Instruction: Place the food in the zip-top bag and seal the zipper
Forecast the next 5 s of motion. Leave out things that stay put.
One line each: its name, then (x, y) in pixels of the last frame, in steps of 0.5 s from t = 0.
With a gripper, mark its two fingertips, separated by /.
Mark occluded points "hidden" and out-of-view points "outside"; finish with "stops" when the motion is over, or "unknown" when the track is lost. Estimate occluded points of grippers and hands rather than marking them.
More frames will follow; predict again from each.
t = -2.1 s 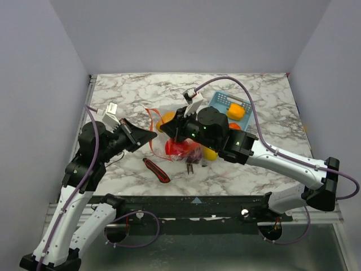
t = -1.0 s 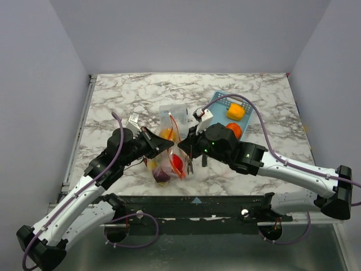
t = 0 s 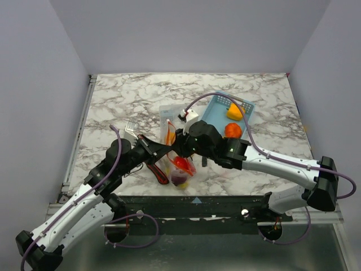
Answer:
robot's left gripper: (172, 147)/(172, 147) (170, 149)/(170, 149) (168, 147)/(168, 147) (161, 144)/(167, 142) (144, 128)/(157, 131) (162, 124)/(166, 133) (167, 122)/(166, 127) (167, 127)/(166, 131) (167, 130)/(166, 133) stops
robot's right gripper: (171, 147)/(174, 145) (171, 150)/(189, 141) (159, 164)/(175, 151) (168, 161)/(168, 161) (174, 162)/(174, 162) (171, 165)/(171, 165) (170, 166)/(170, 166) (170, 165)/(170, 165) (172, 163)/(172, 163) (169, 161)/(180, 152) (158, 125)/(176, 119)

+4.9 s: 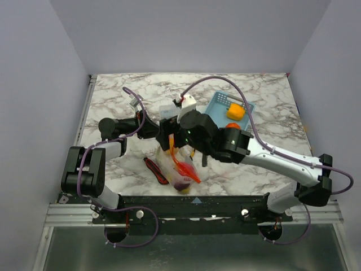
clear zip-top bag of toy food with orange zipper: (177, 163) (177, 163) (176, 163) (175, 162) (174, 161) (175, 161) (175, 161) (175, 160) (175, 155) (177, 152) (175, 151)
robot's left gripper: (166, 131)/(166, 131) (164, 130)/(164, 130) (164, 129)/(164, 129) (163, 129)/(163, 129) (161, 127)/(161, 127) (163, 126)/(162, 130) (163, 124)/(162, 127) (163, 125)/(163, 125) (156, 121)/(156, 121) stops
robot's right gripper: (158, 135)/(177, 127) (161, 124)/(168, 121) (162, 124)/(165, 123) (164, 123)/(164, 123) (167, 127)/(167, 127) (166, 128)/(166, 127) (166, 129)/(166, 129) (167, 130)/(167, 130) (174, 136)/(174, 136) (198, 152)/(198, 152) (204, 159)/(209, 156)

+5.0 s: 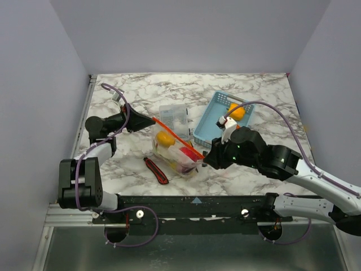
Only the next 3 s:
clear zip-top bag of toy food with orange zipper: (175, 151) (150, 135) (127, 128) (125, 120) (124, 115) stops
robot's left gripper: (154, 120)/(154, 120) (142, 105)/(142, 105) (115, 99)/(115, 99) (105, 88)/(108, 86) (97, 81)/(111, 74) (101, 75)/(124, 79) (88, 97)/(117, 113)
robot's right gripper: (204, 159)/(209, 156) (206, 142)/(221, 135) (206, 139)/(223, 132) (203, 137)/(220, 132) (214, 127)/(234, 125) (241, 109)/(265, 108) (256, 100)/(280, 100)

